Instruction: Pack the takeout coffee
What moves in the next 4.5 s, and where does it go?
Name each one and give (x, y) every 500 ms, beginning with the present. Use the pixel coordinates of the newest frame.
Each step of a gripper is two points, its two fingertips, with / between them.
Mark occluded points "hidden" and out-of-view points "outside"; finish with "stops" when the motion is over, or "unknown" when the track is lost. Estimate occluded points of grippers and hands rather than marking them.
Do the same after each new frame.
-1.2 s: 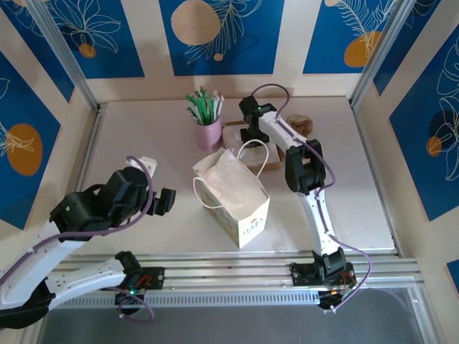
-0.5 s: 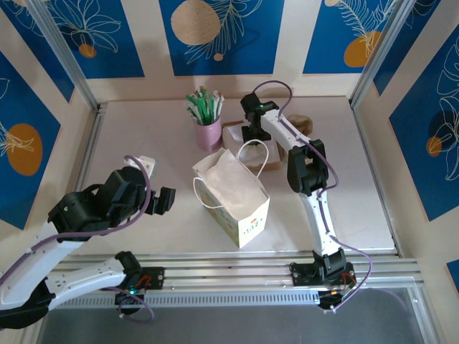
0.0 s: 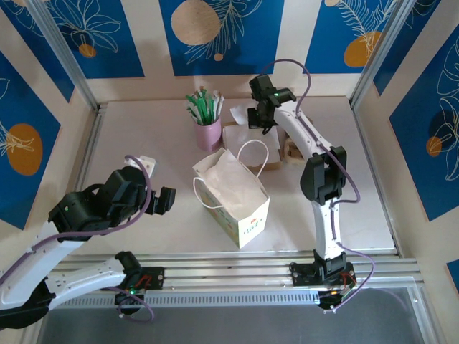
white paper napkin: (257, 123) (287, 102) (270, 128) (250, 158) (232, 184) stops
robot's left gripper: (139, 180)/(170, 189) (141, 180)/(172, 189) (143, 179)/(174, 188) (146, 178)/(176, 187) (148, 179)/(178, 188) (148, 180)/(178, 189) (130, 174)/(163, 180) (115, 173)/(146, 170) (121, 175)/(148, 172) (121, 175)/(146, 170)
robot's right gripper: (259, 124)/(259, 124) (289, 101)/(289, 101) (246, 157)/(247, 157) (230, 177)/(230, 177) (236, 191)/(236, 191) (228, 176)/(240, 171) (260, 142)/(289, 134) (295, 162)/(322, 164) (297, 164)/(321, 166) (293, 160)/(316, 162)

